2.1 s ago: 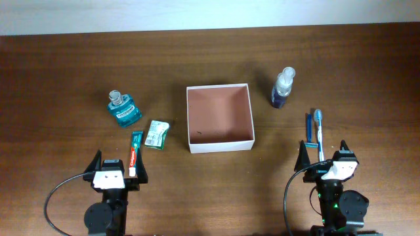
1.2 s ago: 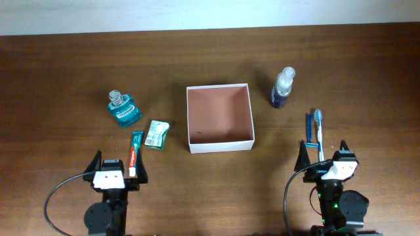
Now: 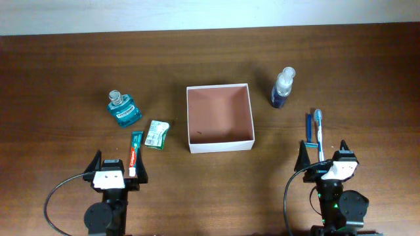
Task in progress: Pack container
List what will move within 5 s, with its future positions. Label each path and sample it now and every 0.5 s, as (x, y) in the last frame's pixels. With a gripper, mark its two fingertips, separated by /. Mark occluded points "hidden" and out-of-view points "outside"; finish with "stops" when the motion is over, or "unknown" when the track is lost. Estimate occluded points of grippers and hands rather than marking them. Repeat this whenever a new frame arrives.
robot's right gripper: (303, 142)/(337, 142) (308, 138)/(341, 140) (316, 115)/(352, 119) (317, 68)/(354, 75) (301, 66)/(333, 72) (272, 78)/(306, 78) (274, 70)/(305, 72) (272, 66)/(300, 69) (279, 70)/(302, 74) (281, 72)/(297, 74) (283, 75)/(294, 76)

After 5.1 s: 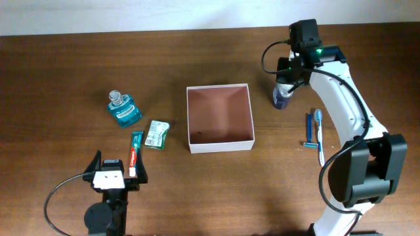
clear pump bottle with purple liquid: (283, 90) (283, 88) (280, 82) (266, 84) (249, 89) (236, 93) (238, 96) (240, 100) (242, 103) stops
robot's right gripper: (283, 75)/(294, 76) (286, 77)/(293, 77) (283, 64)/(291, 64) (263, 57)/(272, 55) (245, 64)/(254, 61) (233, 75)/(241, 73) (235, 78)/(243, 76) (236, 83)/(244, 81) (236, 86)/(246, 83) (234, 84)/(251, 79) (271, 49)/(293, 46)

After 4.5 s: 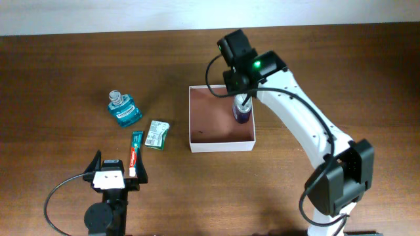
robot's right gripper: (234, 82)/(251, 77) (278, 48)/(300, 47) (345, 83)/(384, 89) (346, 89)/(388, 99) (327, 112)/(363, 119) (323, 123)/(336, 125) (319, 126)/(326, 125) (316, 130)/(323, 129) (314, 130)/(321, 130) (323, 133)/(330, 134) (322, 139)/(329, 140)

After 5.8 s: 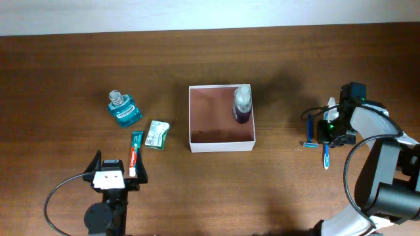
blue and white toothbrush: (326, 140) (333, 109) (340, 79) (288, 53) (241, 65) (217, 93) (215, 102) (211, 111) (211, 120) (205, 113) (205, 113)
robot's right gripper: (325, 142)/(325, 142) (333, 122)/(333, 122) (335, 78)/(335, 78) (286, 52)/(286, 52) (236, 64)/(236, 64) (215, 96)/(215, 96) (214, 103)/(214, 103) (209, 113)/(209, 113) (210, 122)/(210, 122) (204, 115)/(205, 114) (204, 114)/(204, 114)

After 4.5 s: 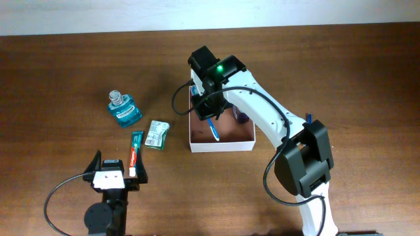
blue and white toothbrush: (205, 113) (205, 113) (207, 117) (203, 121) stops
blue disposable razor: (310, 132) (310, 132) (310, 132) (310, 132) (310, 132) (310, 132) (310, 132) (310, 132) (309, 133) (316, 107) (284, 86)
robot's right gripper: (204, 115)/(205, 114) (204, 114)/(204, 114) (206, 120)/(206, 120) (201, 120)/(211, 116) (251, 72)/(265, 68) (320, 85)/(339, 86) (302, 117)/(317, 119) (301, 131)/(311, 132) (307, 132)/(308, 132) (313, 108)/(313, 108) (283, 71)/(283, 71)

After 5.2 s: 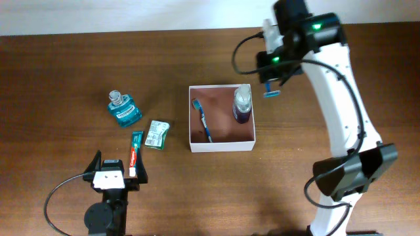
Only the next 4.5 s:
blue disposable razor: (268, 79) (234, 86) (218, 99) (209, 110) (207, 117) (206, 117) (205, 119) (202, 122) (200, 125) (198, 127)
robot's right gripper: (260, 77)/(260, 77) (224, 82)/(224, 81) (207, 95)/(207, 95) (206, 110)/(207, 110) (201, 116)/(201, 116) (203, 113)/(203, 113) (203, 116)/(203, 116) (196, 120)/(208, 117) (199, 58)/(213, 53) (324, 13)/(365, 18)

